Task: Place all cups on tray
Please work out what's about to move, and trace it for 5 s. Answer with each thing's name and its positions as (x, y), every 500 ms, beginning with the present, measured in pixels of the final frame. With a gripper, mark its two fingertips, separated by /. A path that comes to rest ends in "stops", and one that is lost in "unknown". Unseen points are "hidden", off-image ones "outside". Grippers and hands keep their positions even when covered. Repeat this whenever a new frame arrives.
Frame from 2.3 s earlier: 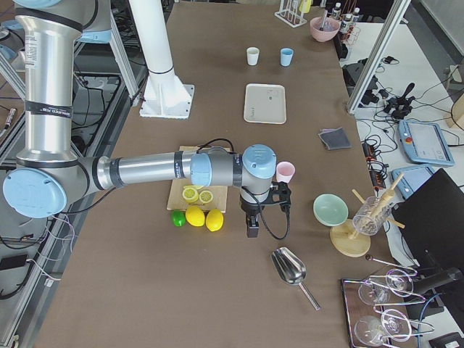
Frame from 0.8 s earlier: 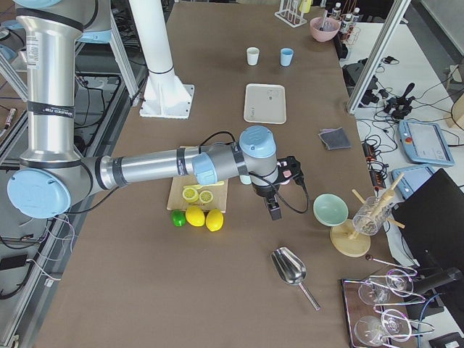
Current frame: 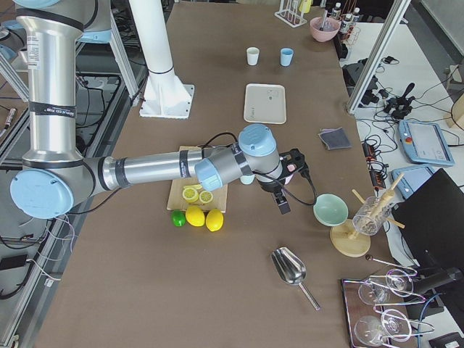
blue cup: (286, 57) (286, 57) (286, 57) (286, 57) (286, 57) (287, 57) (287, 57) (284, 65) (280, 74) (277, 83) (275, 86)
robot's left gripper: outside outside (281, 8)/(280, 14) (287, 30)/(287, 35) (290, 39)/(289, 46) (286, 47)/(286, 51) (286, 51)/(286, 51) (291, 52)/(291, 52) (283, 68)/(283, 69) (275, 78)/(275, 78) (274, 77)/(275, 80)
robot's right gripper: (274, 187)/(285, 209) (287, 156)/(292, 176) (285, 139)/(288, 156) stops

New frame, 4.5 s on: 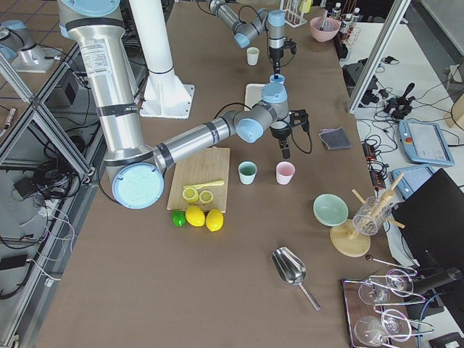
green cup: (247, 173) (247, 173) (247, 173) (247, 172) (247, 172) (247, 170) (246, 158) (248, 138) (250, 118) (252, 100) (254, 102)
robot's left gripper: (276, 77)/(276, 77) (274, 78)/(274, 81) (281, 53)/(282, 61) (283, 30)/(282, 38) stops
robot's right gripper: (283, 140)/(286, 157) (282, 141)/(286, 158) (276, 145)/(280, 162) (252, 159)/(254, 176) (245, 168)/(248, 184) (246, 172)/(247, 178) (248, 162)/(248, 162) (252, 128)/(252, 128) (248, 105)/(248, 106) (251, 102)/(251, 103) (256, 99)/(255, 106)

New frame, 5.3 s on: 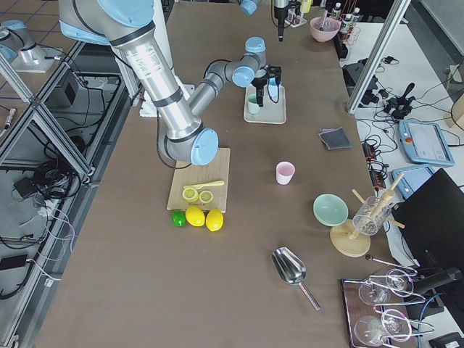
white cup: hidden hidden hidden (249, 57) (251, 57) (252, 57) (258, 59) (258, 68) (258, 77) (258, 86) (258, 86)
robot's left gripper: (281, 32)/(280, 40) (269, 32)/(268, 40) (253, 40)/(252, 48) (250, 46)/(249, 54) (252, 50)/(250, 57) (252, 53)/(251, 55) (258, 56)/(258, 56) (262, 67)/(262, 68) (258, 79)/(258, 79) (259, 75)/(260, 80) (270, 40)/(271, 48)
robot's right gripper: (262, 94)/(261, 106) (276, 97)/(277, 111) (278, 106)/(281, 121) (278, 108)/(282, 123) (278, 108)/(281, 124) (278, 109)/(281, 124) (276, 117)/(279, 132) (275, 124)/(279, 139) (274, 127)/(278, 142) (274, 130)/(279, 145) (279, 140)/(284, 154)

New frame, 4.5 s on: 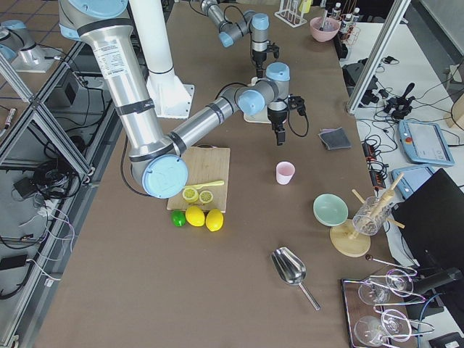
pink cup: (285, 173) (285, 173) (285, 173) (285, 173) (284, 173) (284, 163) (283, 135) (275, 113) (271, 102) (271, 103) (270, 105)
robot's left gripper: (258, 77)/(259, 81) (270, 42)/(271, 50) (272, 29)/(272, 38) stops
robot's right gripper: (274, 130)/(279, 144) (278, 138)/(283, 152) (288, 162)/(294, 178) (289, 171)/(295, 186) (285, 178)/(288, 185) (287, 169)/(287, 170) (284, 135)/(284, 135) (274, 108)/(273, 108) (270, 103)/(270, 103) (272, 95)/(271, 105) (279, 94)/(280, 107)

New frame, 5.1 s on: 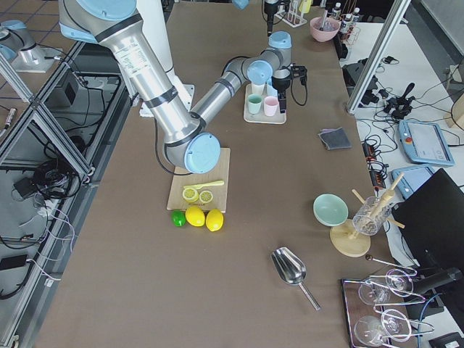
robot's left gripper: (269, 27)/(269, 35) (267, 0)/(265, 9) outside outside outside outside stops
robot's right gripper: (280, 98)/(282, 112) (281, 128)/(287, 145) (265, 176)/(273, 196) (253, 199)/(258, 221) (251, 200)/(256, 222) (250, 200)/(255, 222) (250, 199)/(255, 222) (248, 200)/(253, 223) (244, 204)/(248, 227) (239, 205)/(243, 228) (239, 205)/(243, 228)

